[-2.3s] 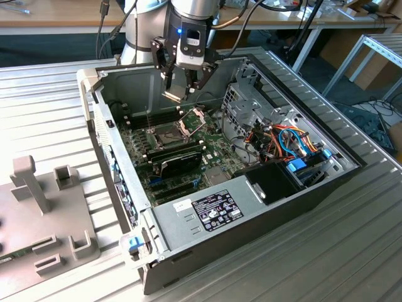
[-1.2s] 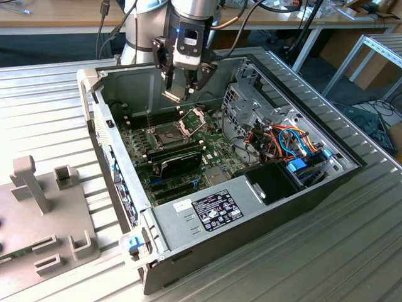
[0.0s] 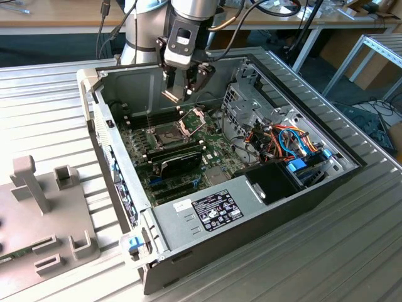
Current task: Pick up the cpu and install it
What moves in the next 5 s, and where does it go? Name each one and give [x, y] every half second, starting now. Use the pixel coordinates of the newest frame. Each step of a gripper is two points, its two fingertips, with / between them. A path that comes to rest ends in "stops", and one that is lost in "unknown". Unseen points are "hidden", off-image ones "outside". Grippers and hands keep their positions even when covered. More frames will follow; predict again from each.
silver square CPU: [175, 94] [175, 94] [175, 94] [175, 94] [176, 94] [176, 94] [175, 95] [174, 96] [174, 98] [173, 100] [173, 103]
gripper: [186, 98]/[171, 87] [185, 98]/[171, 87] [185, 99]/[172, 87] [184, 99]/[173, 87] [183, 100]/[174, 87] [183, 100]/[175, 87] [181, 101]/[173, 87] [182, 101]/[174, 88] [181, 103]/[173, 90] [180, 107]/[172, 94] [180, 111]/[172, 98]

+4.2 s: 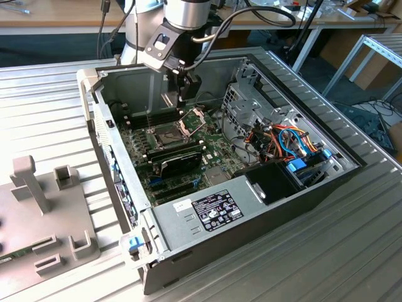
silver square CPU: [173, 98] [173, 101] [172, 104] [172, 107] [171, 110] [171, 112] [170, 115] [169, 119] [169, 122] [169, 125] [168, 127]
gripper: [181, 105]/[173, 91] [180, 109]/[172, 96] [180, 112]/[172, 99] [179, 115]/[171, 102] [179, 116]/[171, 103] [179, 116]/[171, 103] [177, 120]/[170, 107] [177, 124]/[169, 111] [176, 127]/[168, 114] [176, 130]/[168, 117] [175, 131]/[168, 118]

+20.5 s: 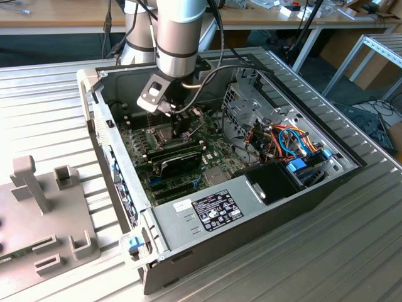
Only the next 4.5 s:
gripper: [176, 135]/[167, 119] [177, 135]/[167, 119] [176, 134]/[168, 120] [174, 131]/[169, 124] [172, 128]/[172, 128] stops

